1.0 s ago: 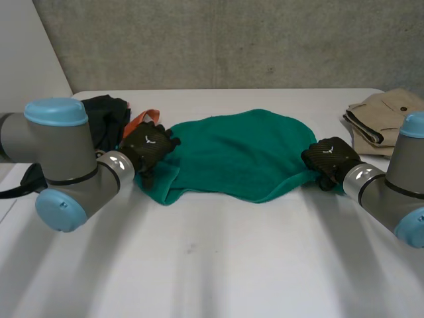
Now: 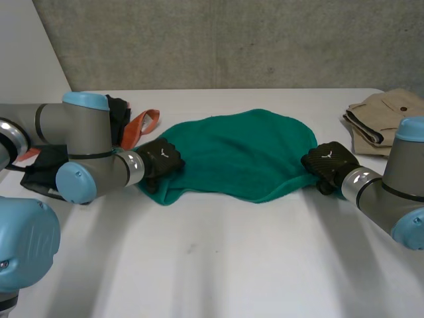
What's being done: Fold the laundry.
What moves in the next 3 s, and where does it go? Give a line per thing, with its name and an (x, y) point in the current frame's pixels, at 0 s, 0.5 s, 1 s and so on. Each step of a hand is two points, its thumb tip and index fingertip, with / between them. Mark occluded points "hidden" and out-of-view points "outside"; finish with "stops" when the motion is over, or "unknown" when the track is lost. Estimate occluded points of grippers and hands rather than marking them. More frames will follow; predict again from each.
green towel: (233, 157) (233, 158) (233, 158) (234, 147) (238, 98) (243, 49) (245, 20)
left gloved robot hand: (153, 190)/(182, 165) (146, 175)/(170, 150) (146, 185)/(173, 161) (147, 171)/(167, 158) (125, 113)/(141, 102) (103, 55)/(115, 46) (89, 20)/(99, 12)
right gloved robot hand: (321, 188)/(307, 168) (326, 186)/(310, 166) (327, 185)/(312, 166) (332, 174)/(318, 156) (353, 115)/(341, 100) (374, 55)/(364, 45) (386, 20)/(378, 11)

